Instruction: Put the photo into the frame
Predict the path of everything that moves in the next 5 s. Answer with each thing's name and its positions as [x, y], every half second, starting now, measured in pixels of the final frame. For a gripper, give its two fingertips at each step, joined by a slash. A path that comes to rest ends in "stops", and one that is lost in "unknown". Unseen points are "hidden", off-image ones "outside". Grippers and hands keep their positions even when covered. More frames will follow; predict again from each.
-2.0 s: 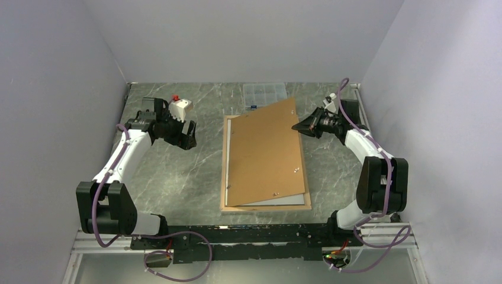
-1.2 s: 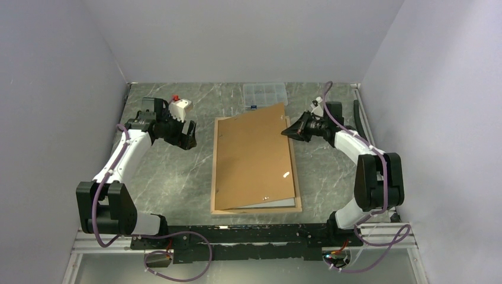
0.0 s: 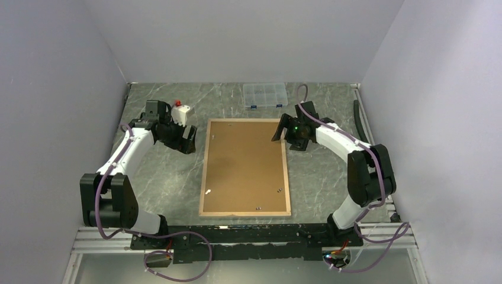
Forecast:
robot's left gripper: [178, 143]/[195, 150] [186, 157]/[200, 162] [197, 166]/[203, 167] [201, 166]/[203, 167] [201, 166]/[203, 166] [201, 167]/[203, 167] [201, 168]/[202, 168] [202, 169]/[202, 169] [202, 160]/[203, 160] [201, 153]/[205, 153] [205, 150]/[208, 150]
robot's right gripper: [273, 140]/[289, 148] [233, 169]/[242, 167] [221, 189]/[221, 189] [215, 194]/[215, 194] [211, 193]/[211, 193] [207, 193]/[207, 192] [206, 192]/[206, 191] [205, 189]/[205, 189] [212, 175]/[212, 175] [225, 161]/[225, 160] [221, 143]/[221, 143]

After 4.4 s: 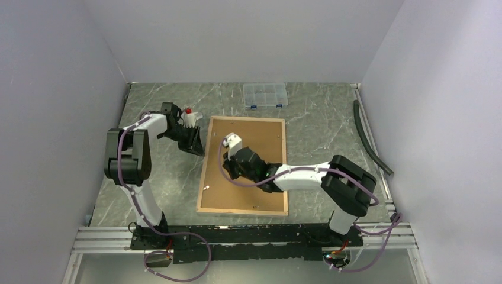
robot's right gripper: [223, 165]/[223, 165] [221, 144]/[221, 144] [218, 134]/[220, 134] [212, 135]/[215, 134] [211, 135]/[214, 134] [211, 135]/[213, 135] [211, 135]/[213, 135] [217, 153]/[221, 151] [208, 172]/[210, 170] [210, 170]/[210, 169] [215, 170]/[216, 170]

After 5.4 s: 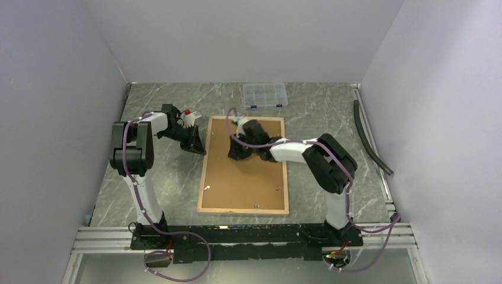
wooden picture frame: [245, 164] [245, 164] [245, 164] [242, 167] [239, 171] [238, 172] [238, 172] [237, 170] [244, 169] [250, 168] [250, 168]
brown backing board: [245, 164] [245, 164] [245, 164] [242, 167] [239, 171] [238, 172] [238, 172] [237, 170] [244, 169] [250, 168] [250, 168]
robot's left gripper: [205, 154]/[206, 154] [200, 155]/[202, 156] [199, 163]/[201, 164] [201, 164]/[203, 166] [199, 186]/[200, 187] [184, 138]/[189, 141] [183, 131]/[190, 132] [186, 142]/[191, 143] [187, 168]/[190, 169] [190, 172]/[192, 172] [191, 171]/[193, 171]
robot's right gripper: [229, 155]/[233, 153] [270, 123]/[288, 128] [269, 131]/[285, 137] [266, 130]/[281, 135] [242, 123]/[257, 126] [255, 134]/[274, 137] [272, 187]/[291, 193] [272, 187]/[290, 195] [283, 150]/[300, 158] [237, 151]/[248, 153] [206, 164]/[211, 163]

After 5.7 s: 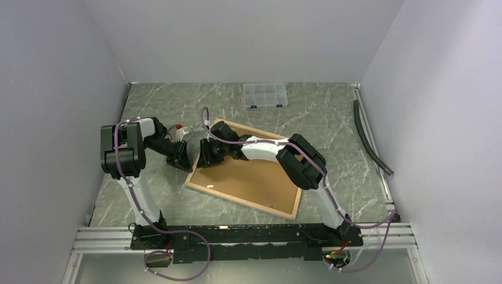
wooden picture frame: [250, 168] [250, 168] [250, 168] [250, 168] [250, 168] [250, 168] [250, 168] [250, 168] [250, 168] [246, 167] [233, 167]
brown backing board: [250, 168] [250, 168] [250, 168] [250, 168] [250, 168] [250, 168] [250, 168] [250, 168] [250, 168] [246, 167] [233, 167]
robot's left gripper: [192, 171]/[193, 170] [192, 170]/[193, 170] [192, 170]/[193, 170] [192, 170]/[193, 170] [192, 170]/[193, 170] [192, 170]/[193, 170] [192, 170]/[193, 170] [192, 169]/[192, 169] [184, 164]/[186, 165] [189, 174]/[190, 175] [180, 192]/[180, 193]
robot's right gripper: [197, 167]/[202, 166] [196, 167]/[200, 166] [200, 164]/[204, 163] [202, 165]/[207, 164] [199, 164]/[203, 164] [198, 163]/[202, 163] [198, 163]/[201, 163] [196, 161]/[202, 161] [267, 131]/[285, 139] [297, 155]/[315, 167] [261, 136]/[280, 142]

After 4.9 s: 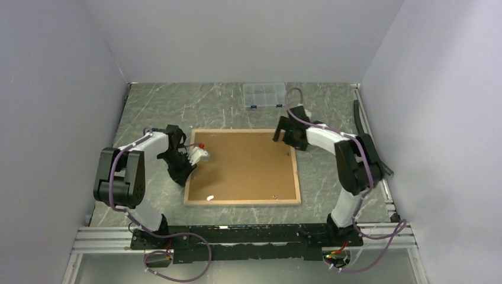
wooden picture frame: [243, 166] [205, 169] [202, 169] [201, 169] [214, 169] [231, 171] [237, 173] [237, 173] [239, 171] stops
brown backing board: [243, 166] [205, 169] [202, 169] [201, 169] [214, 169] [231, 171] [237, 173] [237, 173] [239, 171] stops
robot's left gripper: [184, 185]/[185, 185] [183, 193]/[183, 194] [151, 129]/[154, 131] [135, 148]/[138, 150] [157, 149]/[159, 150] [192, 154]/[194, 155] [186, 158]/[187, 159] [182, 166]/[184, 167] [193, 172]/[194, 173] [189, 167]/[190, 168] [191, 174]/[192, 175]
robot's right gripper: [274, 141]/[293, 148] [227, 129]/[246, 132] [252, 147]/[271, 150] [241, 183]/[257, 187] [252, 159]/[266, 168] [268, 142]/[281, 153] [275, 131]/[289, 141] [266, 181]/[284, 189] [272, 153]/[288, 164] [242, 158]/[258, 161] [206, 163]/[220, 168]

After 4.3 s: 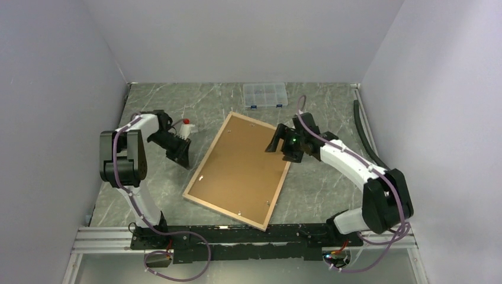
robot's left gripper: [188, 167]/[190, 168] [191, 171]/[192, 172] [191, 177]/[192, 178] [191, 179]/[193, 181] [192, 179]/[193, 181] [191, 179]/[192, 181] [191, 180]/[192, 181] [191, 180]/[192, 182] [184, 172]/[185, 174] [178, 153]/[182, 156] [201, 148]/[204, 150]
robot's right gripper: [266, 150]/[282, 158] [211, 161]/[227, 164] [202, 165]/[214, 172] [197, 167]/[208, 175] [193, 168]/[204, 177] [191, 169]/[202, 179] [190, 169]/[200, 179] [189, 169]/[200, 179] [190, 166]/[204, 176] [217, 153]/[231, 160] [232, 136]/[245, 143]

